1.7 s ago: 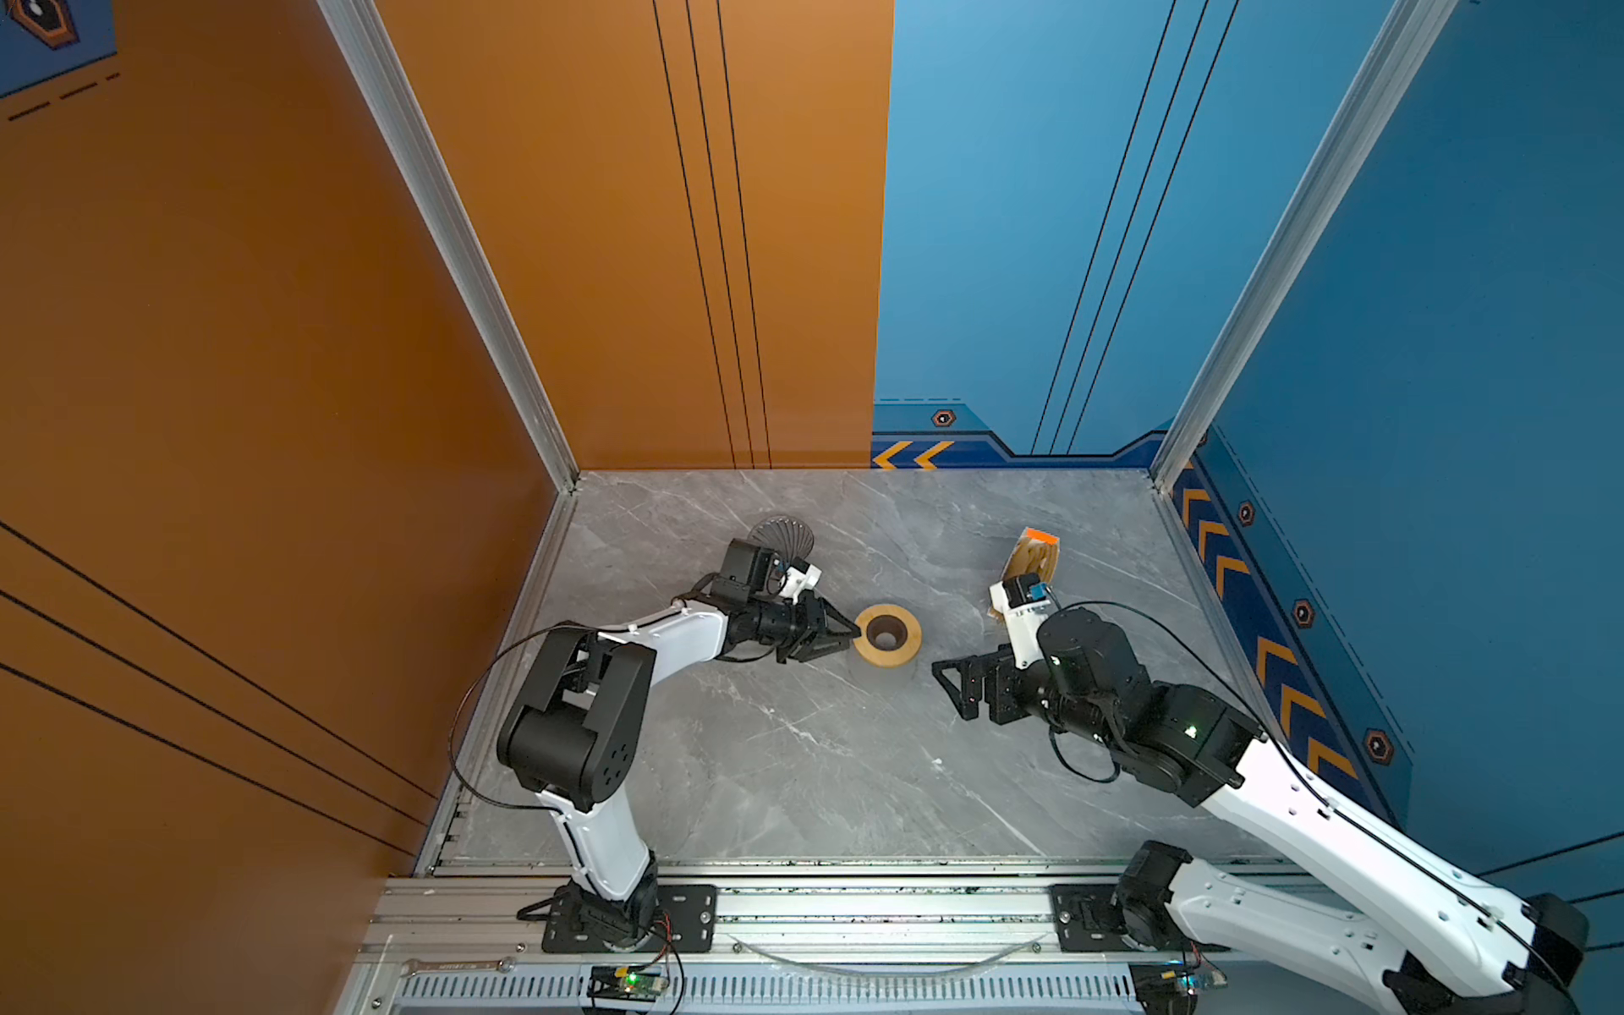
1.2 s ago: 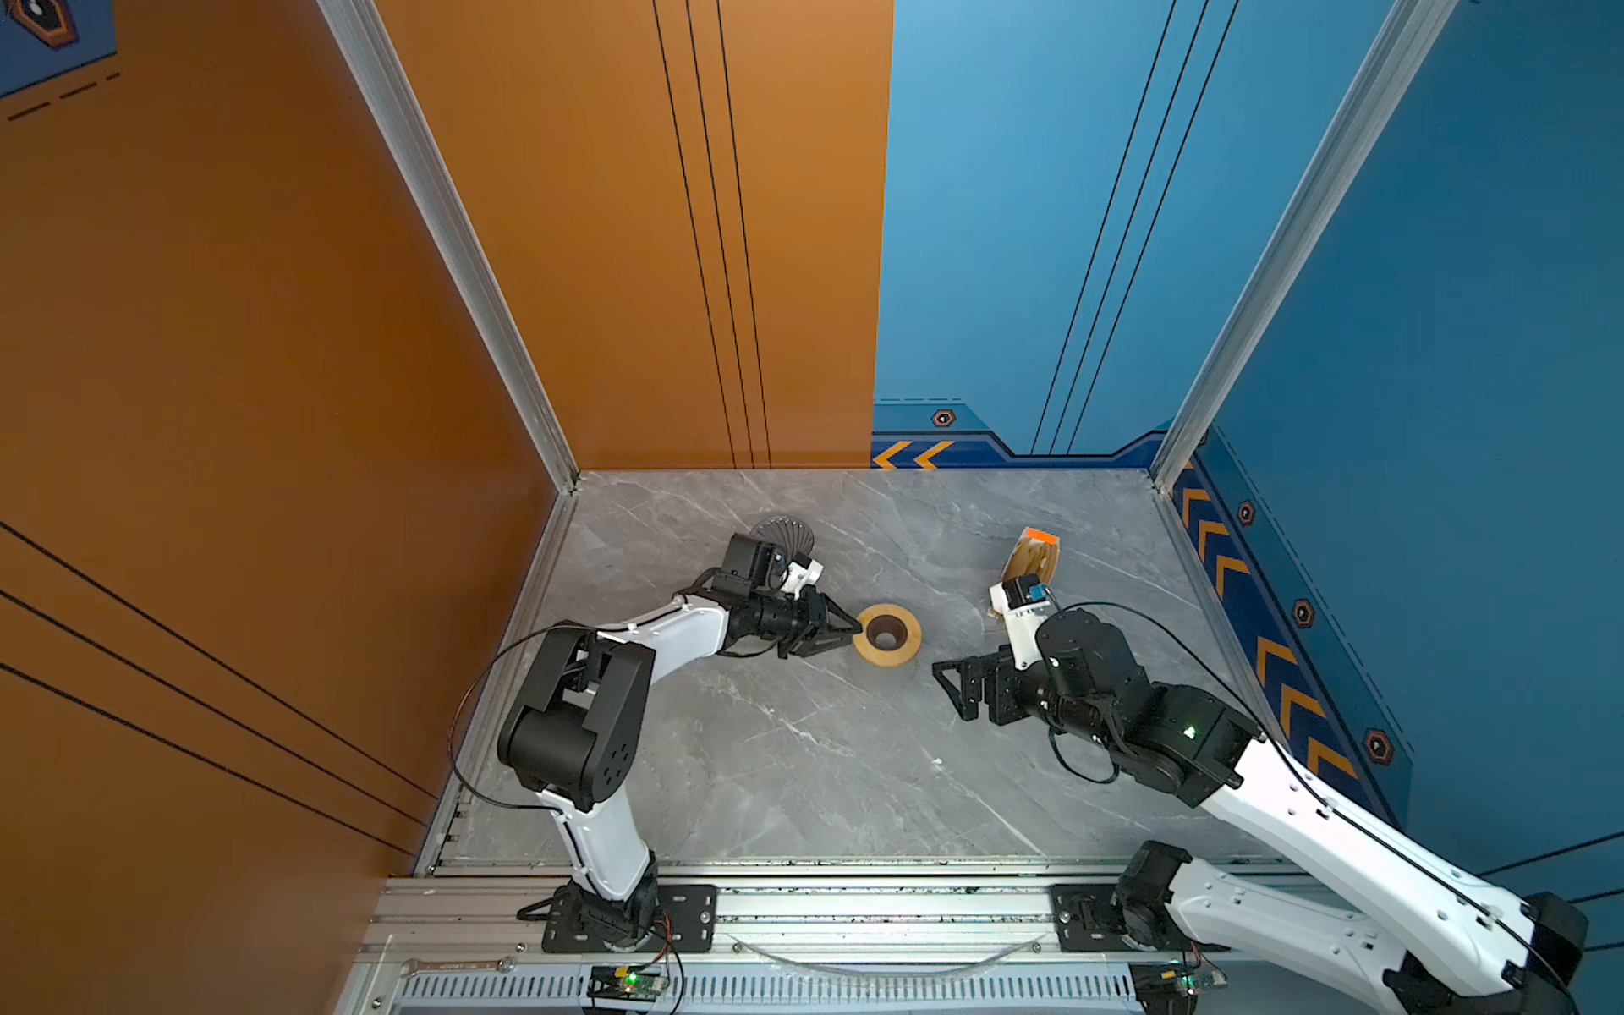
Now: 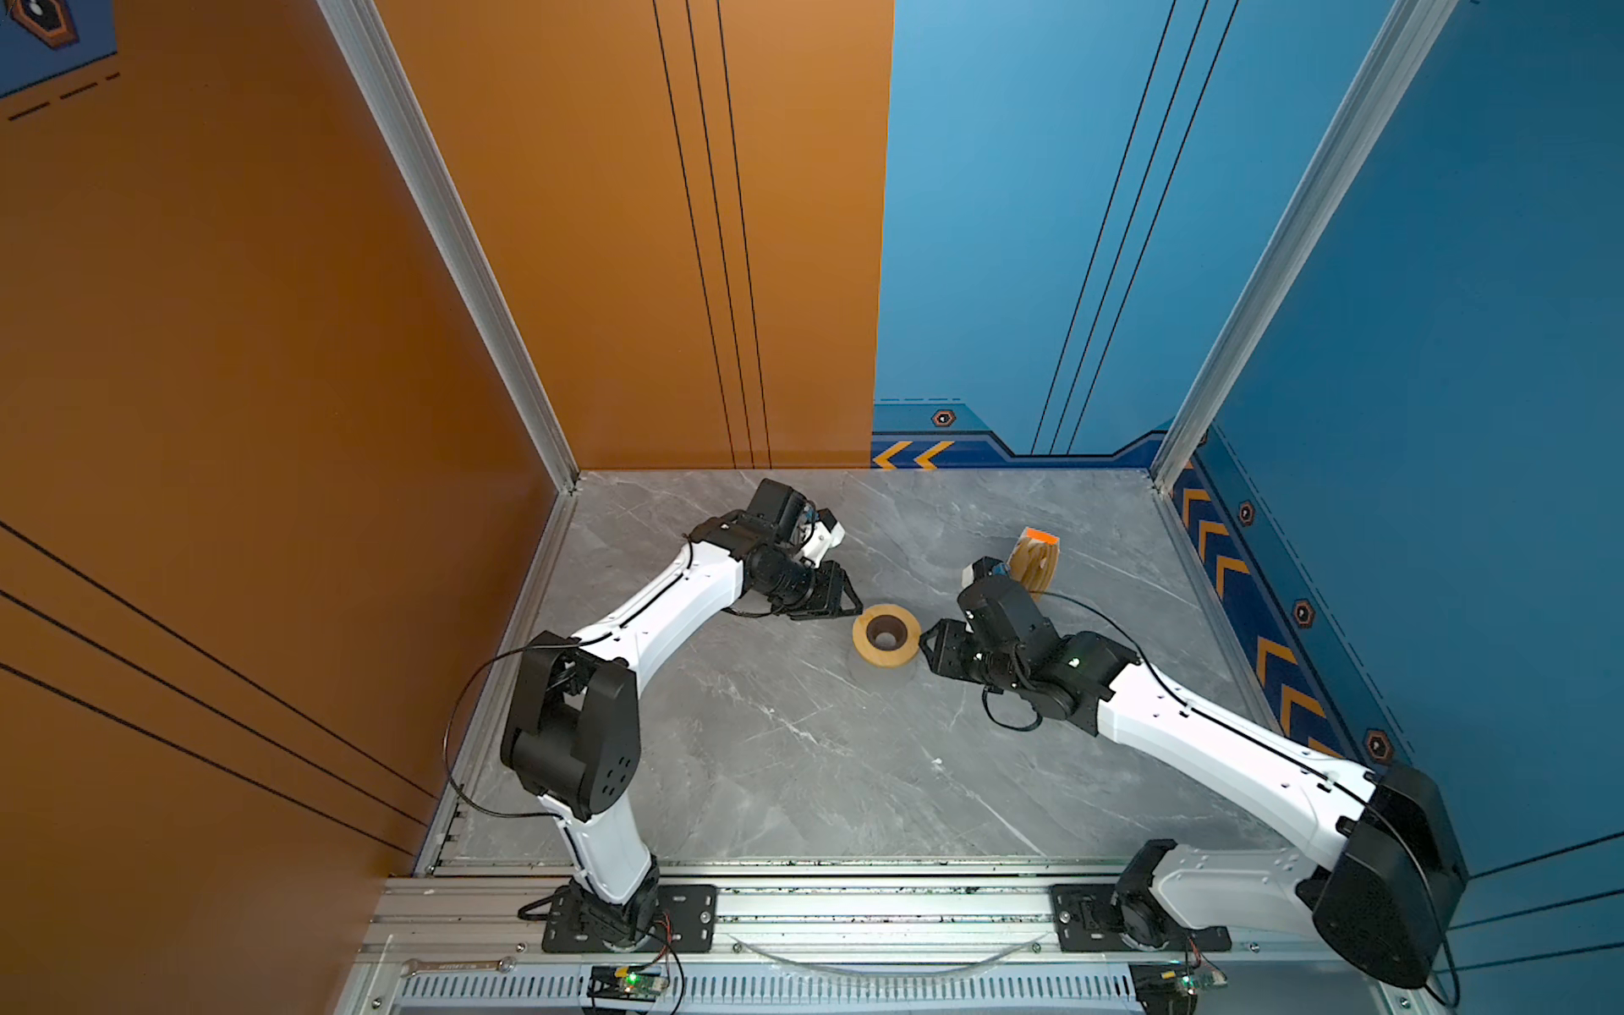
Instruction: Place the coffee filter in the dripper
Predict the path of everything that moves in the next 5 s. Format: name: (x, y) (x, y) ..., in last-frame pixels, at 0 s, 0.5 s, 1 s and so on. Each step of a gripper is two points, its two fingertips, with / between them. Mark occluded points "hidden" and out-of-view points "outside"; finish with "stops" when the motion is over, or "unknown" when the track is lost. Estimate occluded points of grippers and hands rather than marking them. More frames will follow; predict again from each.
robot's left gripper: (842, 612)/(862, 611) (844, 629)/(866, 628) (844, 631)/(868, 629) (845, 631)/(869, 630) (846, 632)/(870, 631) (845, 632)/(869, 631) (844, 632)/(869, 631) (844, 632)/(869, 631) (842, 631)/(867, 630) (828, 619)/(855, 617) (782, 591)/(808, 581)
robot's right gripper: (924, 640)/(949, 646) (910, 639)/(932, 644) (913, 633)/(934, 639) (910, 633)/(928, 638) (911, 635)/(927, 639) (910, 632)/(925, 636) (909, 631)/(924, 635) (903, 631)/(917, 635) (906, 630)/(923, 634) (905, 651)/(941, 646) (947, 663)/(1006, 647)

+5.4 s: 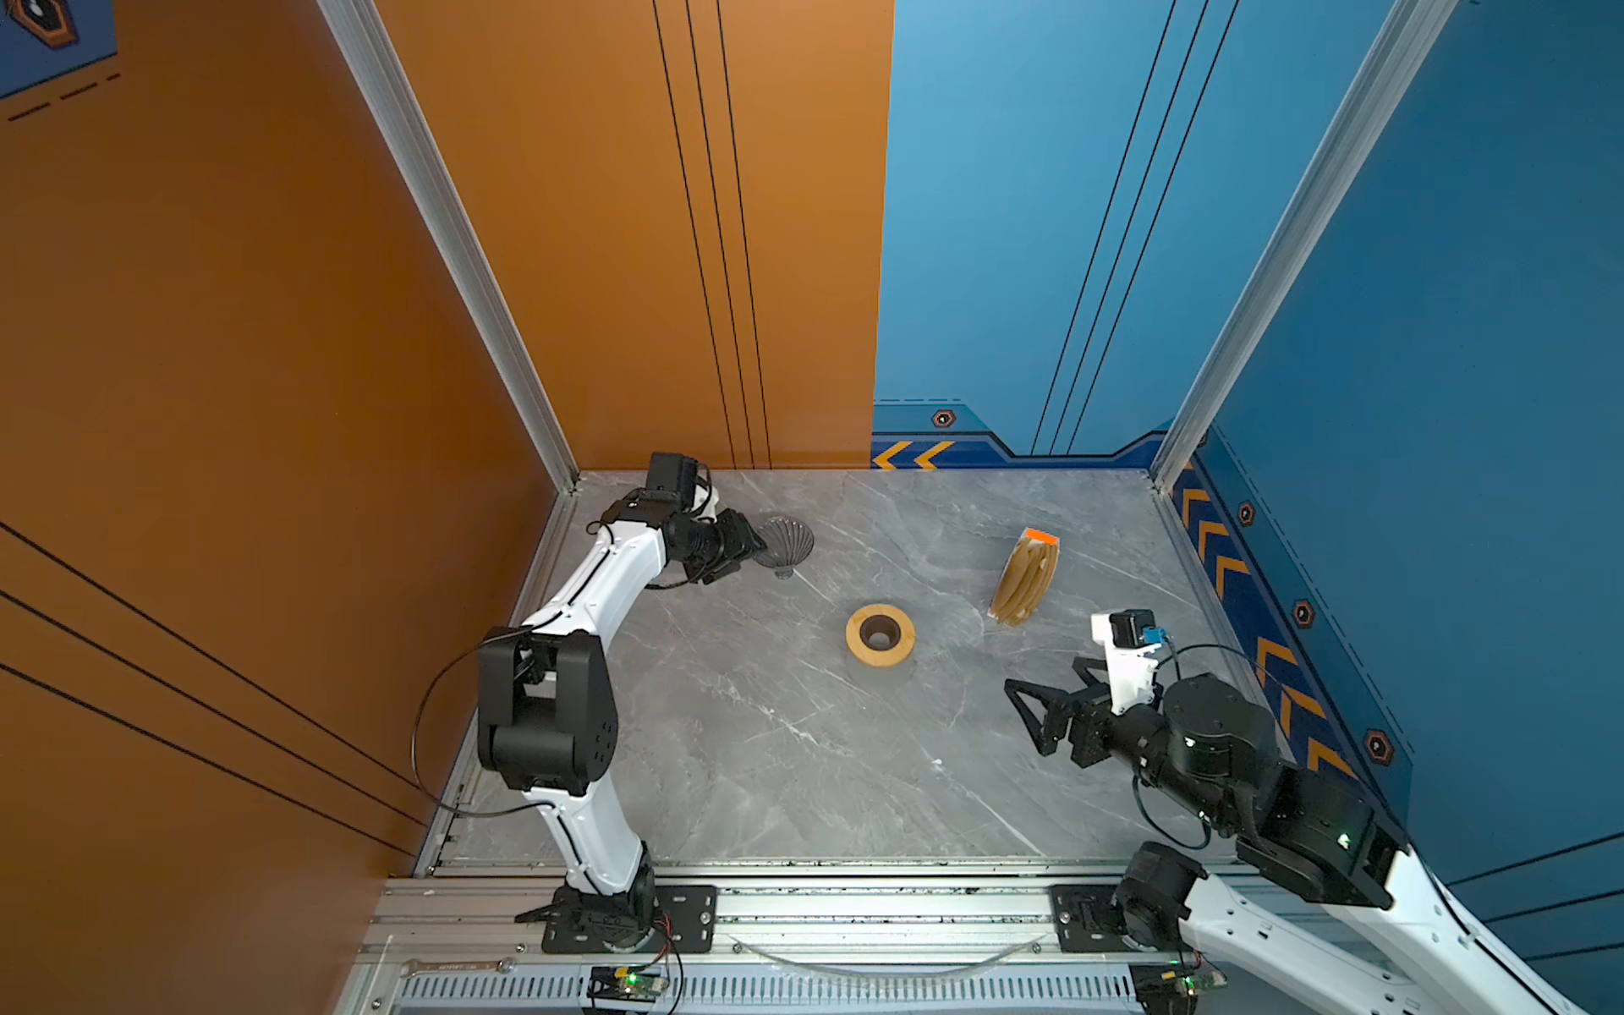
ribbed glass dripper: (782, 540) (782, 540) (782, 540) (782, 540) (782, 540) (782, 539) (782, 536) (785, 537) (803, 527) (850, 553) (882, 587)
robot's left gripper: (741, 564)/(767, 547) (745, 556)/(767, 540) (747, 556)/(764, 542) (753, 557)/(767, 546) (757, 553)/(768, 545) (761, 554)/(767, 549) (764, 553)/(767, 550) (764, 557)/(767, 555) (782, 543)/(785, 541) (828, 567)/(832, 565) (860, 597)/(863, 597)
robot's right gripper: (1009, 684)/(1072, 664) (1053, 703)/(1117, 680) (1053, 698)/(1120, 679) stops

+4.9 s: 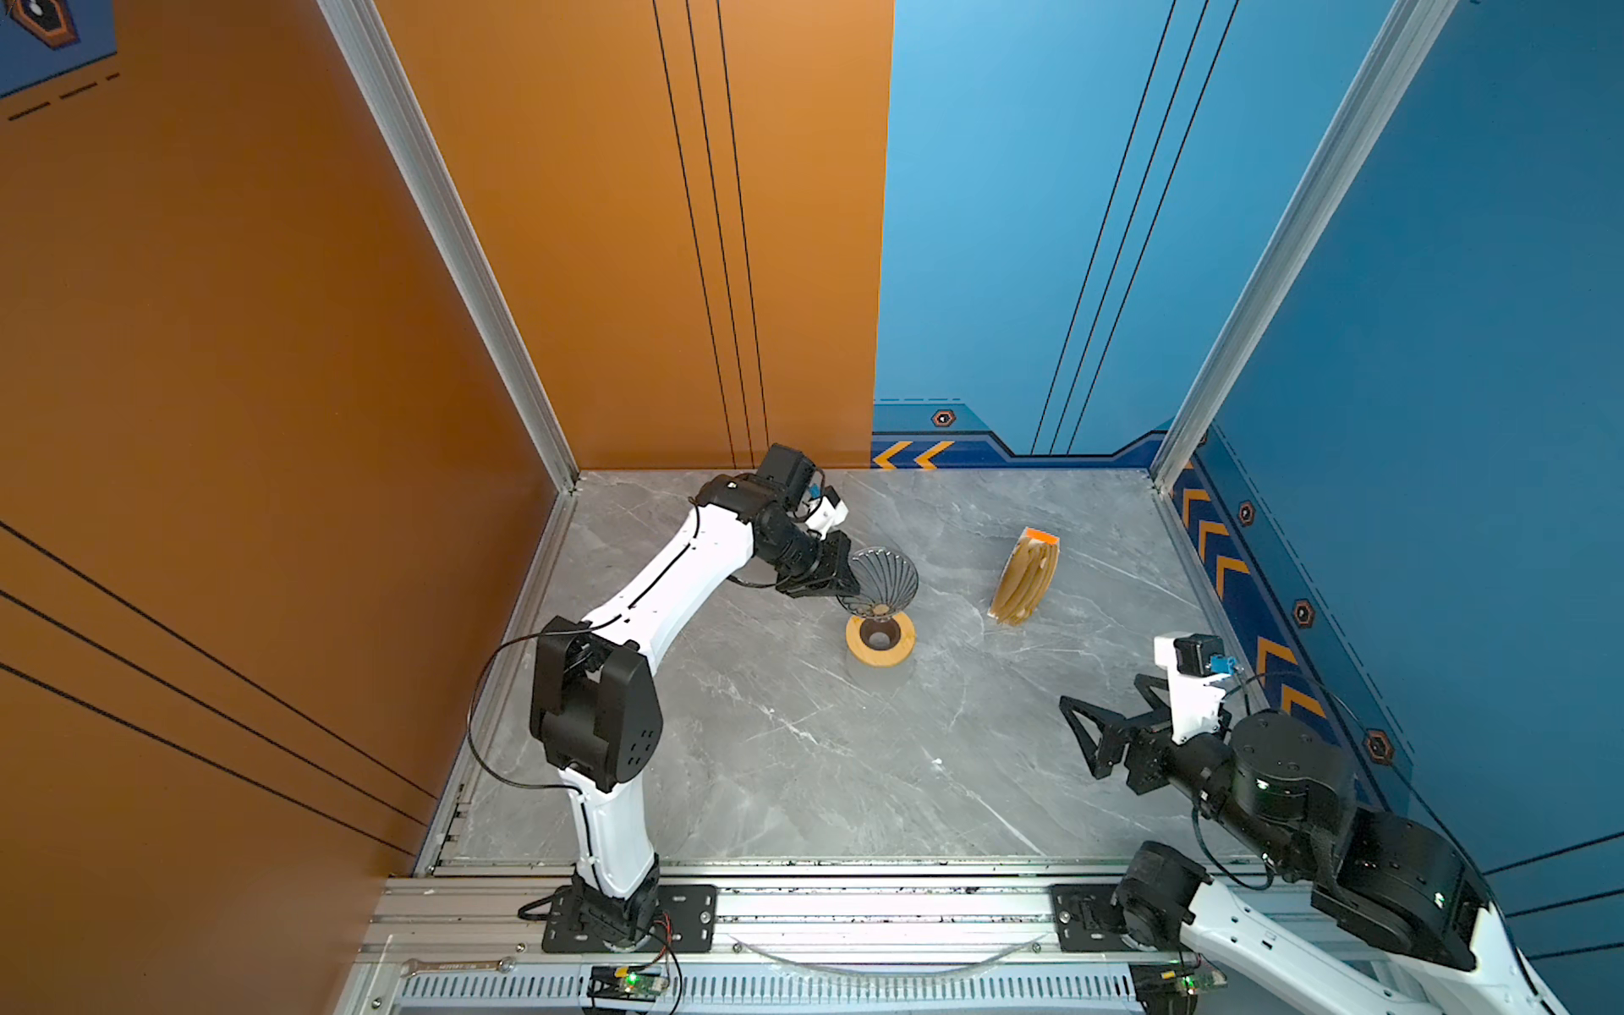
robot's left gripper: (855, 592)/(859, 591) (858, 610)/(861, 609) (857, 611)/(861, 611) (860, 610)/(864, 609) (859, 614)/(863, 614) (860, 616)/(865, 616) (855, 618)/(870, 615) (853, 616)/(874, 611) (836, 594)/(888, 587) (871, 576)/(916, 595) (901, 574)/(939, 603)
robot's right gripper: (1064, 700)/(1133, 681) (1062, 700)/(1132, 680) (1063, 699)/(1132, 680) (1062, 698)/(1132, 680) (1059, 699)/(1129, 680) (1059, 699)/(1129, 681) (1058, 699)/(1128, 681) (1058, 699)/(1127, 681) (1049, 695)/(1119, 679) (1043, 651)/(1092, 651) (1050, 602)/(1068, 605)

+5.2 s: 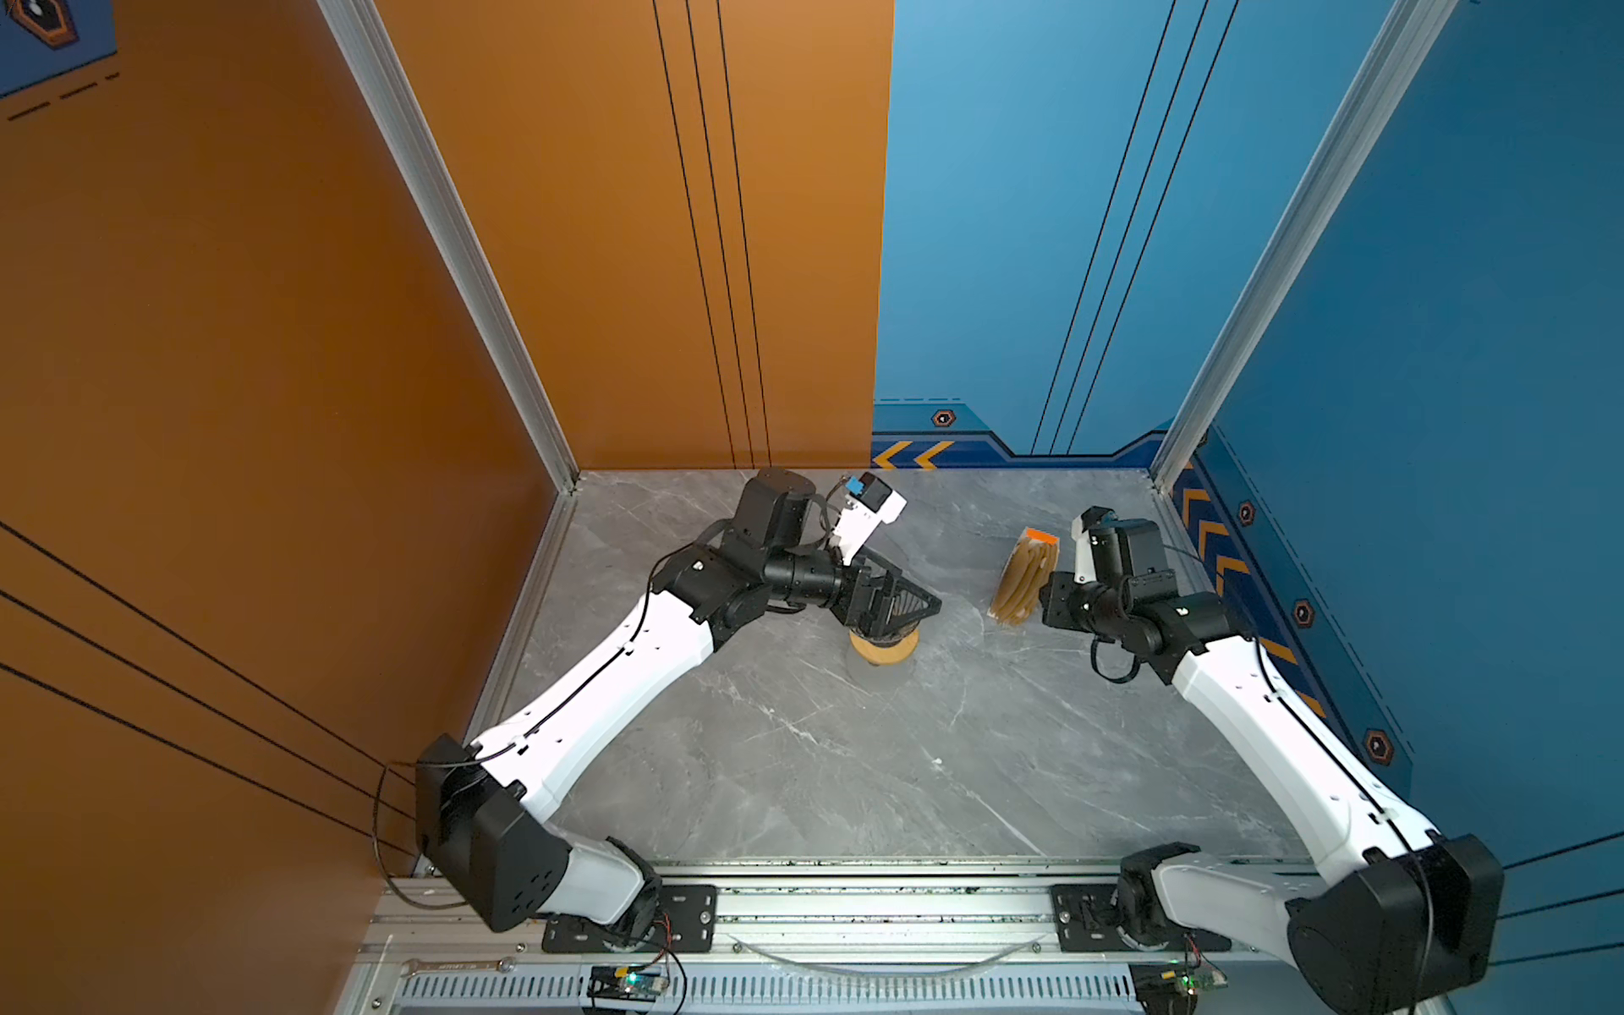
robot's right gripper: (1044, 593)/(1059, 595) (1045, 554)/(1056, 556) (1029, 541)/(1037, 543) (1026, 539)/(1032, 541) (1028, 544)/(1033, 545) (1026, 552)/(1031, 553) (1023, 558)/(1029, 559) (1018, 554)/(1024, 556) (1017, 565)/(1018, 566) (1026, 549)/(1028, 549) (1033, 549)/(1035, 550)

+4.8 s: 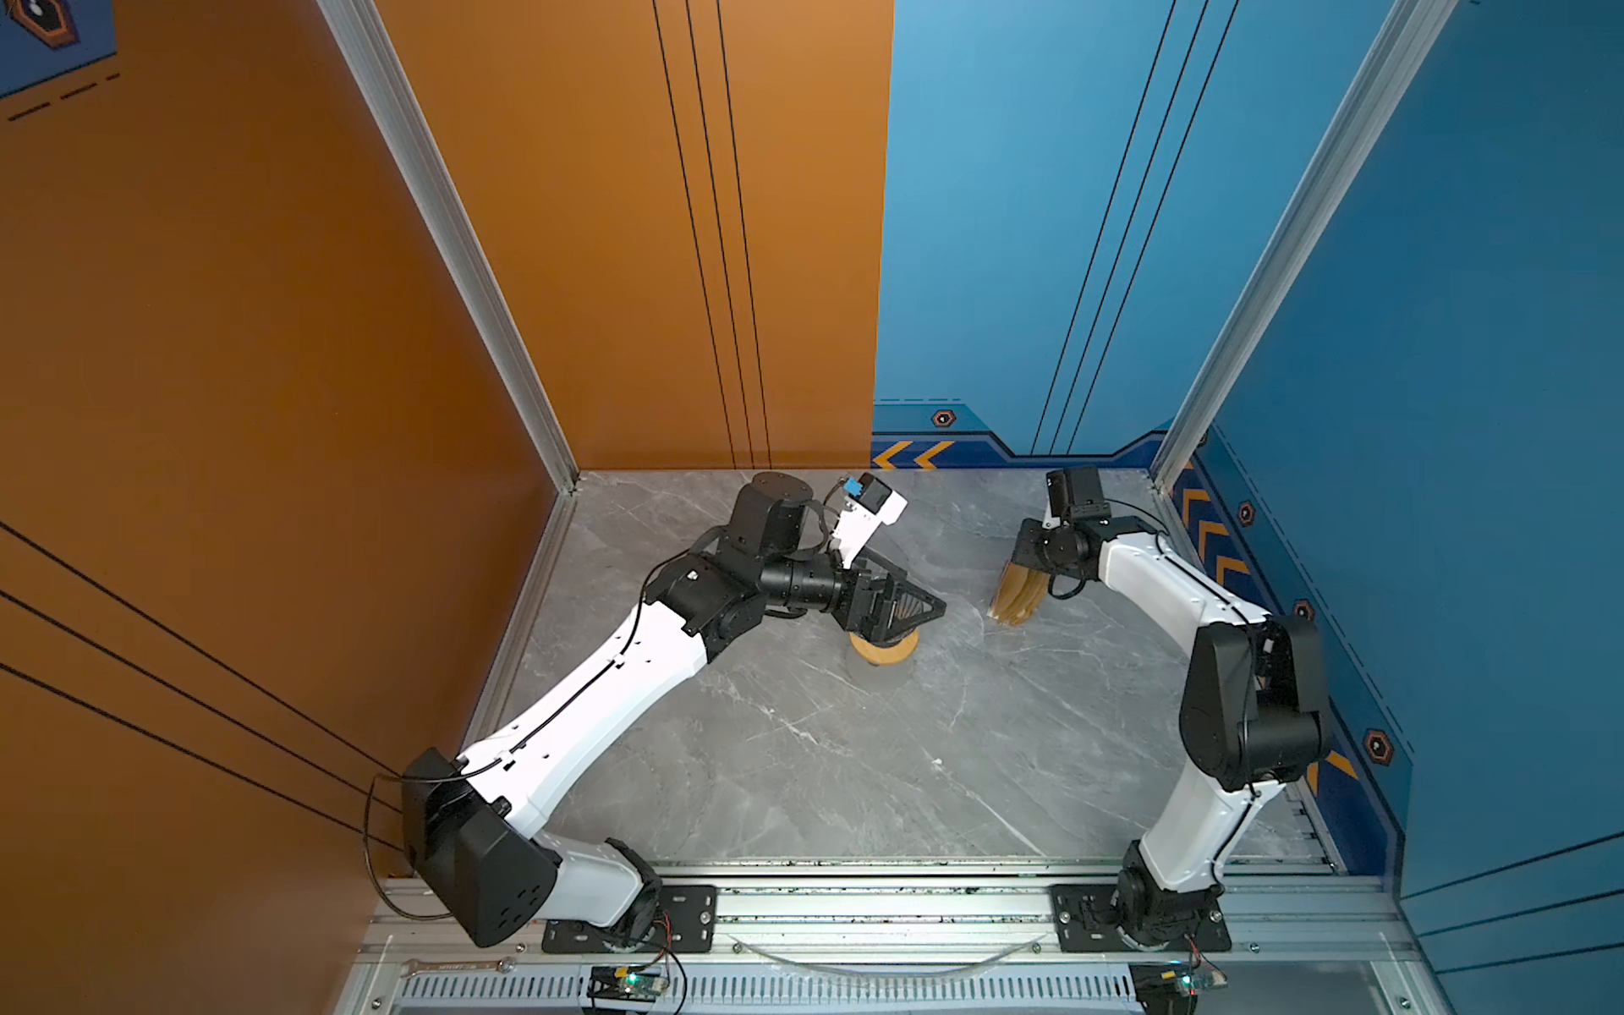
robot's left gripper: (907, 579)/(943, 610) (908, 580)/(944, 611) (911, 584)/(946, 616) (917, 590)/(952, 624) (918, 598)/(954, 634) (918, 597)/(954, 633) (912, 591)/(947, 625) (902, 582)/(937, 613) (889, 570)/(923, 599) (857, 542)/(885, 558) (866, 548)/(893, 566)
robot's right gripper: (1031, 550)/(1032, 551) (1038, 553)/(1040, 554) (1013, 586)/(1041, 591) (1030, 581)/(1054, 586) (1033, 546)/(1042, 547) (1032, 554)/(1041, 555) (1030, 554)/(1039, 555) (1028, 550)/(1036, 551) (1022, 556)/(1031, 556) (1014, 563)/(1022, 564) (1013, 555)/(1015, 556)

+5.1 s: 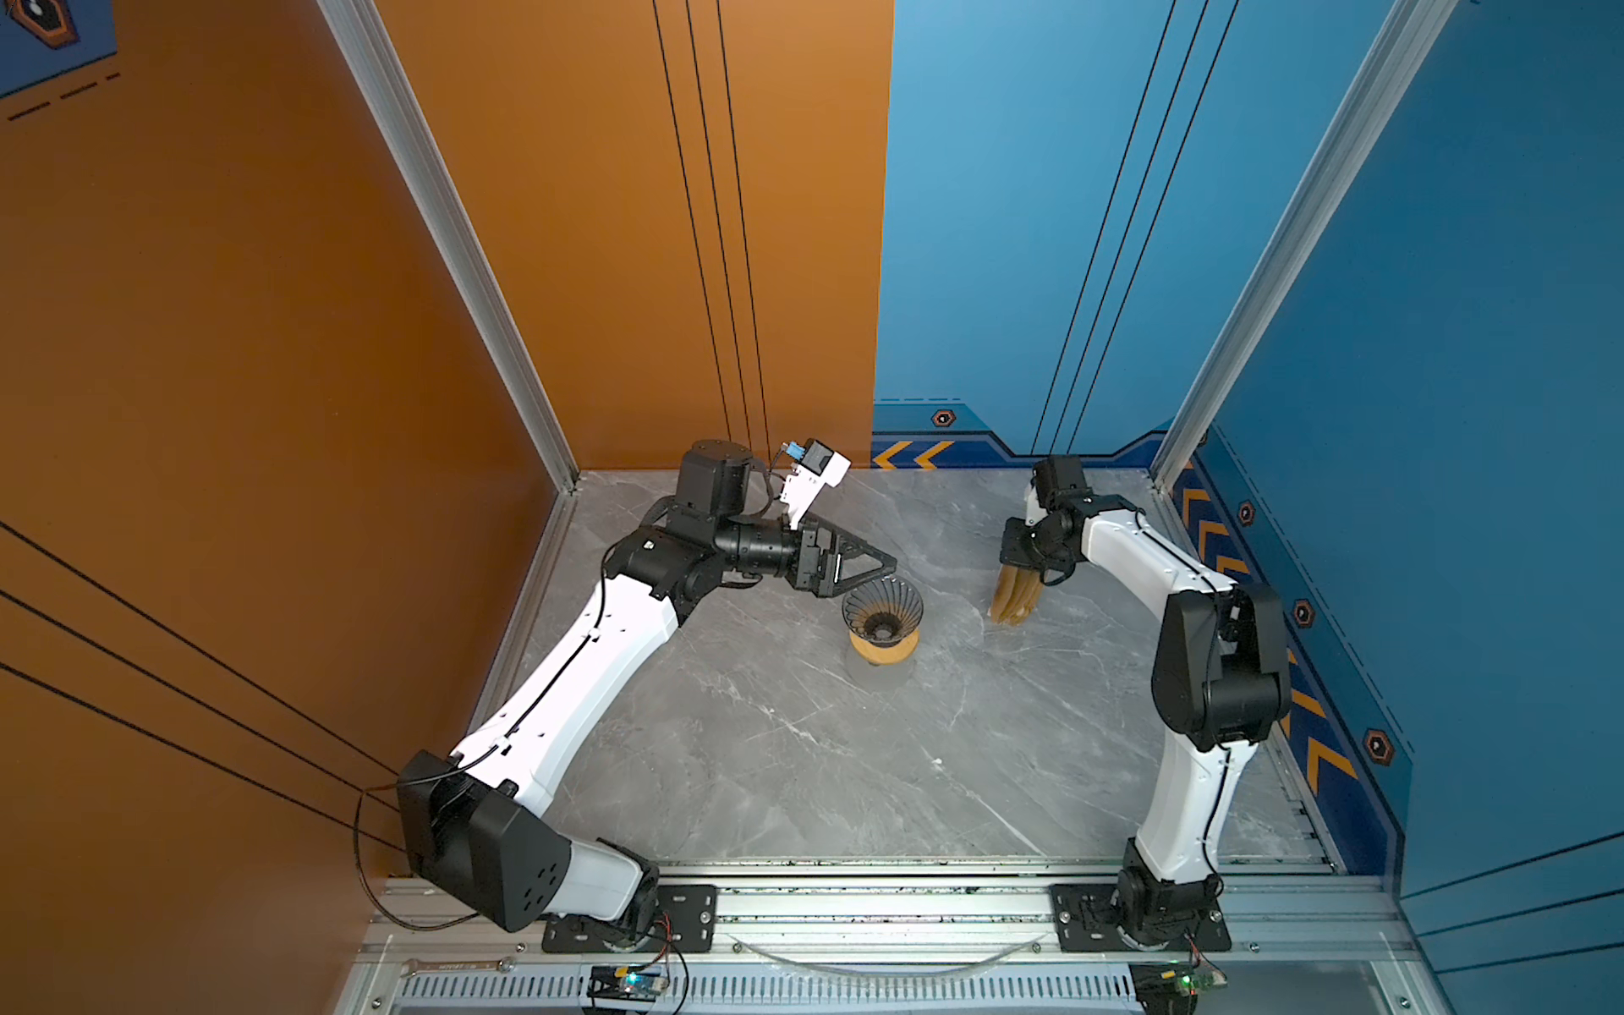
brown paper coffee filter: (1010, 584) (1011, 584) (1012, 584) (1009, 587) (1006, 591) (957, 600) (917, 608) (899, 604) (885, 601) stops
robot's left gripper: (867, 548)/(894, 567) (877, 554)/(903, 577) (884, 558)/(910, 584) (885, 556)/(912, 583) (874, 546)/(902, 573) (856, 535)/(886, 562) (849, 526)/(878, 556) (849, 526)/(878, 556) (849, 526)/(878, 556) (828, 520)/(866, 541) (798, 542)/(847, 549)
robot's right gripper: (1013, 555)/(1015, 556) (1020, 557)/(1022, 557) (1032, 542)/(1034, 542) (1040, 541)/(1043, 542) (1025, 552)/(1027, 552) (967, 555)/(969, 555) (918, 566)/(919, 566) (896, 564)/(897, 564) (893, 572)/(908, 571) (894, 576)/(920, 573) (891, 584)/(927, 576)

